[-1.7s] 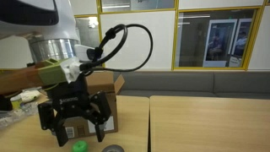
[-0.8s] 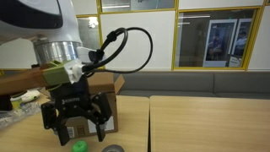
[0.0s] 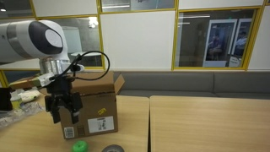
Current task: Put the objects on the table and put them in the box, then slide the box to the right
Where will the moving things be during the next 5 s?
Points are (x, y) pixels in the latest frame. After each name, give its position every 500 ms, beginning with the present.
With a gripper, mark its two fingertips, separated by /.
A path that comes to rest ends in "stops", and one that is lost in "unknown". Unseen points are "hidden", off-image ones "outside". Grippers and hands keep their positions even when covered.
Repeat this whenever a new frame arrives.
open cardboard box: (87, 106) (89, 105) (91, 104) (93, 102) (95, 101) stops
gripper: (76, 122)/(59, 122) (47, 120)/(37, 116) (36, 141)/(34, 135) (40, 142)/(41, 135) (43, 131)/(46, 124) (36, 132)/(39, 125) (17, 138)/(24, 130) (9, 147)/(18, 138) (17, 150)/(26, 141) outside/(36, 141) outside/(32, 146)

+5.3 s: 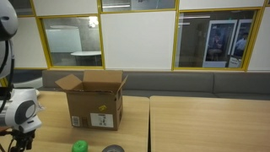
wrench with black and yellow handle: hidden hidden hidden hidden hidden (49, 148) (56, 134) (64, 119) (76, 102) (89, 85) (95, 79)
gripper: outside/(29, 149) outside outside outside outside outside/(43, 150) (54, 137)/(55, 133) (62, 121)/(63, 118) (76, 105)/(77, 103) (89, 86)/(89, 85) (95, 80)/(95, 79)

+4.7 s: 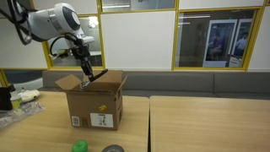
wrench with black and yellow handle: (94, 79) (96, 80) (99, 84) (99, 92) hidden hidden hidden hidden hidden hidden hidden
gripper: (93, 81)/(93, 80) (96, 80)/(96, 79) (99, 85)/(98, 84) (99, 103)/(98, 100) (99, 107)/(97, 102) (105, 99)/(102, 96) (109, 82)/(106, 79) (105, 67)/(105, 66) (90, 74)/(93, 74) (73, 93)/(79, 93) (72, 113)/(79, 109)

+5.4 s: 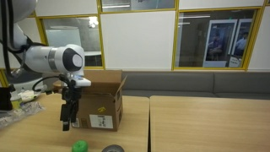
green apple: (80, 148) (80, 148) (80, 148) (80, 148) (80, 148) (93, 144) (96, 139) (100, 137) (104, 136) (107, 136) (112, 135)
gripper: (67, 130)/(74, 123) (61, 140)/(68, 129) (58, 144)/(68, 131) outside/(65, 137) outside/(72, 143) outside/(82, 141) outside/(86, 141) (90, 150)/(92, 137) (96, 147)/(97, 134) (106, 145)/(106, 133) (117, 141)/(115, 131)

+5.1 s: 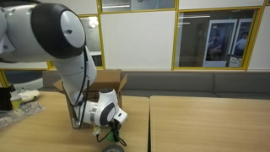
green apple: (112, 134) (114, 130) (115, 126) (117, 118) (118, 101) (109, 81) (101, 73) (95, 74) (92, 85) (92, 91) hidden
gripper: (118, 141)/(116, 131) (118, 140)/(117, 130) (120, 133)/(118, 124) (123, 127)/(121, 118) (125, 107)/(123, 99) (117, 84)/(114, 78) (107, 74)/(103, 67) (101, 78)/(97, 71) (99, 88)/(94, 82) (100, 96)/(94, 89) (104, 94)/(98, 88)

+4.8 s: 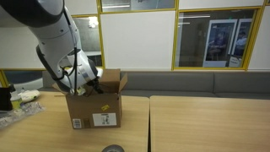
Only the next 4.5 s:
gripper: (102, 96)/(96, 89) (110, 87)/(103, 81) (122, 74)/(115, 69) (126, 81)/(123, 76) (116, 103)/(115, 97) (111, 119)/(113, 111) (118, 123)/(121, 114) (114, 130)/(121, 120) (109, 137)/(118, 125) (110, 145)/(118, 132)

